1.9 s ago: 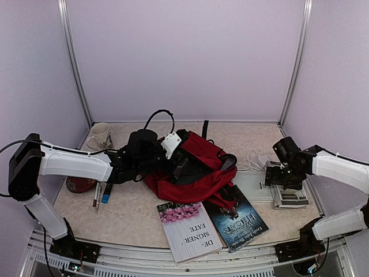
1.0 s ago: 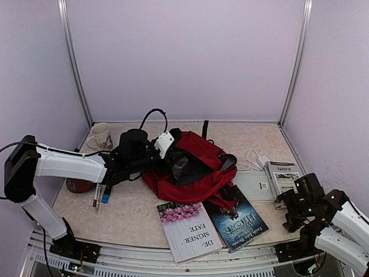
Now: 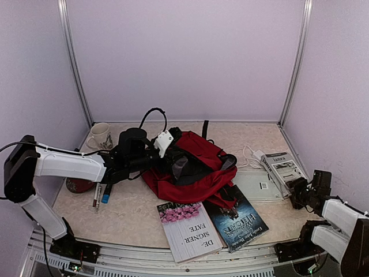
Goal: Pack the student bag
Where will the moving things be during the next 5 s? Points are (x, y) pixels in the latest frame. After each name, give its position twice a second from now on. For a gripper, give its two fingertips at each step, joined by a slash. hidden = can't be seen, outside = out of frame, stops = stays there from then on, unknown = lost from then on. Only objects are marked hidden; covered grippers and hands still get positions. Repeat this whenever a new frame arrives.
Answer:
grey ianra book: (285, 174) (279, 165) (277, 135) (256, 136) (224, 168) (210, 162) (201, 154) (193, 166) hidden hidden hidden
robot's left gripper: (179, 148)/(183, 154) (184, 147)/(188, 153) (185, 142)/(187, 144) (188, 121)/(189, 122) (192, 124)/(194, 125) (207, 133)/(208, 134) (206, 123)/(207, 125) (195, 123)/(198, 128) (169, 164)/(179, 174) (156, 224)/(165, 232) (158, 232)/(166, 239)
robot's right gripper: (288, 183)/(291, 196) (287, 180)/(287, 181) (294, 152)/(294, 152) (279, 154)/(279, 155) (244, 182)/(244, 183) (226, 162)/(226, 163) (198, 157)/(200, 164) (194, 157)/(206, 169) (218, 192)/(240, 194) (201, 230)/(219, 226) (191, 233)/(207, 230)

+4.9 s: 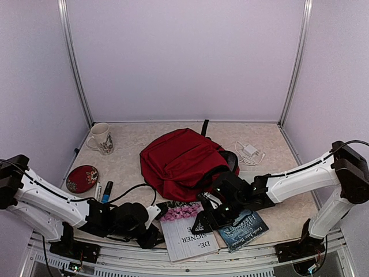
Designer Fate book with pink roses: (188, 230) (183, 232) (179, 229) (181, 233) (179, 234) (175, 228) (168, 223) (155, 221) (146, 220) (144, 220) (142, 218)
robot's left gripper: (158, 232)/(166, 239) (156, 235)/(163, 243) (153, 236)/(160, 247) (157, 235)/(164, 247) (155, 234)/(162, 250) (163, 228)/(170, 244) (158, 209)/(166, 218) (150, 211)/(162, 215) (142, 212)/(157, 217) (139, 212)/(154, 217) (133, 209)/(141, 211)
robot's right gripper: (192, 233)/(207, 230) (188, 234)/(201, 231) (185, 222)/(196, 217) (184, 233)/(194, 229) (185, 235)/(195, 231) (181, 234)/(191, 229) (175, 230)/(185, 223) (160, 225)/(170, 216) (154, 215)/(166, 208) (152, 210)/(164, 203) (159, 204)/(172, 197)

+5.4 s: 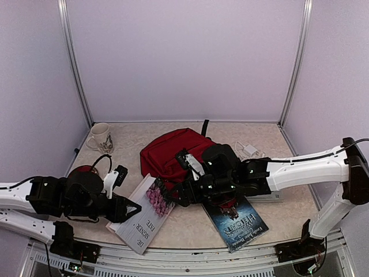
Designer Fate book with pink roses: (143, 213) (160, 185) (177, 157) (189, 143) (193, 166) (196, 184) (198, 193) (197, 193) (198, 184) (199, 172) (200, 161)
robot's left gripper: (132, 205)/(140, 208) (140, 158)/(146, 163) (147, 134)/(148, 144) (155, 142)/(154, 153) (141, 137)/(149, 159) (168, 134)/(175, 159) (183, 159)/(181, 179) (180, 164)/(167, 190) (187, 169)/(188, 184) (186, 168)/(185, 178) (175, 145)/(173, 155)
robot's right gripper: (167, 196)/(181, 189) (195, 170)/(204, 156) (204, 164)/(202, 141) (204, 161)/(200, 153) (214, 177)/(213, 171) (219, 200)/(218, 195) (221, 208)/(219, 202) (217, 203)/(215, 196) (217, 199)/(216, 193) (217, 196)/(216, 177) (233, 181)/(233, 163)

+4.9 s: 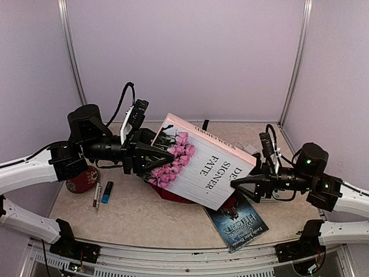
red backpack: (187, 165) (187, 165) (187, 165) (189, 166) (189, 166) (187, 167) (189, 170) (191, 173) (192, 174) (193, 171) (193, 170)
grey ianra book: hidden hidden hidden hidden hidden (190, 157) hidden (195, 172) (195, 171) stops
Designer Fate book with pink roses: (199, 162) (209, 159) (216, 160) (263, 153) (272, 158) (246, 173) (220, 182) (218, 171) (213, 165) (199, 168) (194, 169)
robot's left gripper: (175, 147)/(173, 156) (182, 141)/(180, 150) (187, 138)/(190, 151) (207, 155)/(222, 175) (204, 159)/(216, 178) (198, 138)/(198, 138) (203, 129)/(203, 129) (214, 144)/(214, 144) (216, 149)/(216, 149) (192, 125)/(192, 125) (174, 117)/(174, 117)
robot's right gripper: (232, 182)/(233, 164) (237, 172)/(232, 161) (239, 167)/(238, 164) (280, 157)/(284, 158) (289, 158)/(293, 160) (263, 167)/(266, 169) (234, 177)/(236, 179) (236, 168)/(237, 172) (221, 154)/(224, 160) (195, 156)/(212, 165) (232, 185)/(253, 187)

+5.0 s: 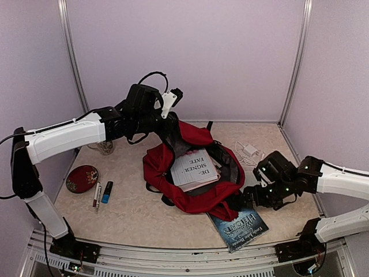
red backpack: (193, 170) (193, 170) (190, 170) (188, 168) (187, 166) stops
Designer Fate book with pink roses: (194, 169) (194, 169) (190, 170) (188, 168) (188, 165) (188, 164) (188, 164) (188, 165) (189, 165) hidden hidden
blue Wuthering Heights book: (235, 218) (230, 220) (220, 222) (224, 214) (252, 179) (232, 183) (204, 176) (190, 162) (191, 163) hidden hidden
robot's left gripper: (174, 120)/(174, 120) (177, 123)/(178, 123) (178, 123)/(178, 123) (178, 123)/(178, 124) (177, 123)/(177, 123) (184, 127)/(184, 127) (192, 130)/(193, 131) (194, 135)/(195, 135) (194, 139)/(195, 140) (223, 173)/(230, 199) (237, 190)/(240, 202)
robot's right gripper: (240, 203)/(262, 204) (233, 223)/(250, 226) (232, 226)/(237, 230) (232, 222)/(233, 223) (265, 187)/(267, 189) (245, 182)/(246, 183) (219, 179)/(220, 181) (196, 152)/(200, 155) (217, 134)/(229, 137) (271, 172)/(285, 178) (266, 177)/(276, 181)

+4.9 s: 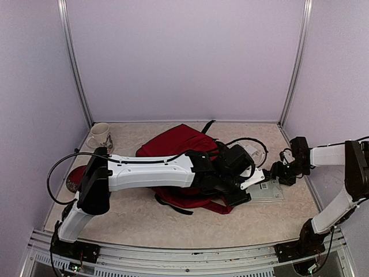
red backpack: (184, 167) (183, 167) (176, 162) (169, 157) (162, 152) (161, 151) (161, 151) (160, 151) (158, 150) stops
pale grey book with barcode: (257, 186) (247, 190) (240, 190) (233, 189) (226, 189) (227, 190) (228, 190) (226, 190) (220, 190) (220, 184) (230, 180)
robot's left gripper: (243, 186)/(248, 201) (224, 186)/(228, 196) (182, 176)/(188, 184) (200, 182)/(204, 191) (194, 179)/(198, 187) (193, 179)/(197, 187) (196, 180)/(200, 188) (195, 180)/(199, 188) (188, 178)/(192, 186) (189, 179)/(194, 187) (200, 192)/(205, 201)
robot's right gripper: (267, 177)/(277, 181) (262, 181)/(269, 185) (256, 188)/(264, 191) (253, 191)/(261, 195) (244, 189)/(252, 193) (242, 190)/(252, 195) (247, 186)/(263, 190) (239, 182)/(252, 187) (236, 181)/(246, 188) (237, 171)/(248, 178) (236, 149)/(245, 156)

